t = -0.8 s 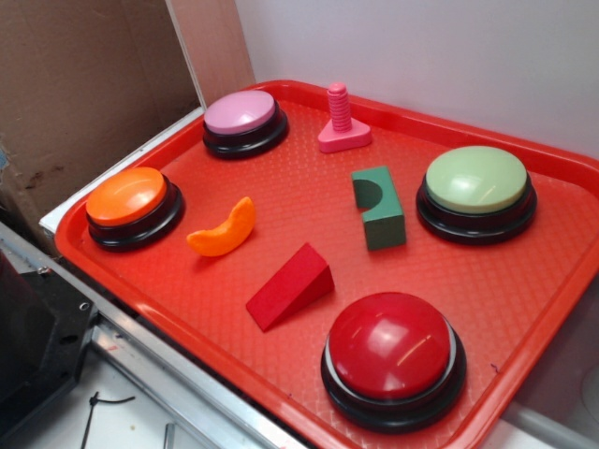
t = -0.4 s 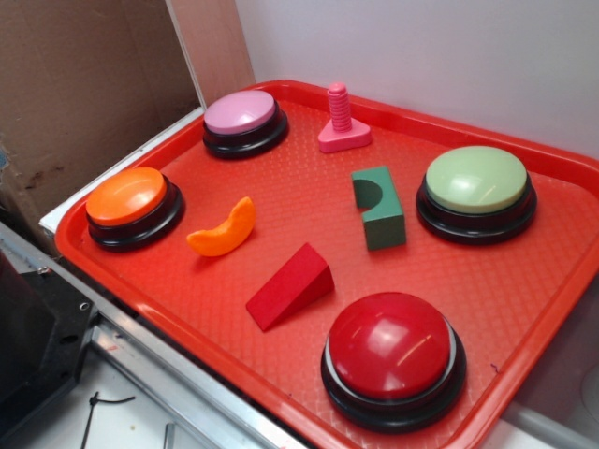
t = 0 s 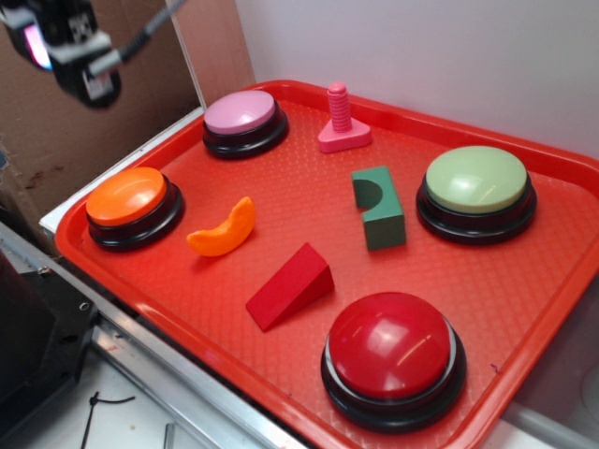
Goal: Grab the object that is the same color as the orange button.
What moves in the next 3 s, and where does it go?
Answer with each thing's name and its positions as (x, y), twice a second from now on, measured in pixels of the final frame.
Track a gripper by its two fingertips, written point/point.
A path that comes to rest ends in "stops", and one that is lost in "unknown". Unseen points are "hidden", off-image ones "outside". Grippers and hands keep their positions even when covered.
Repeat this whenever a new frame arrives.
robot's right gripper: (57, 65)/(99, 91) (134, 190)/(170, 231) (178, 229)/(217, 270) (185, 211)/(228, 247) (190, 221)/(220, 247) (191, 238)/(217, 262) (177, 236)/(195, 250)

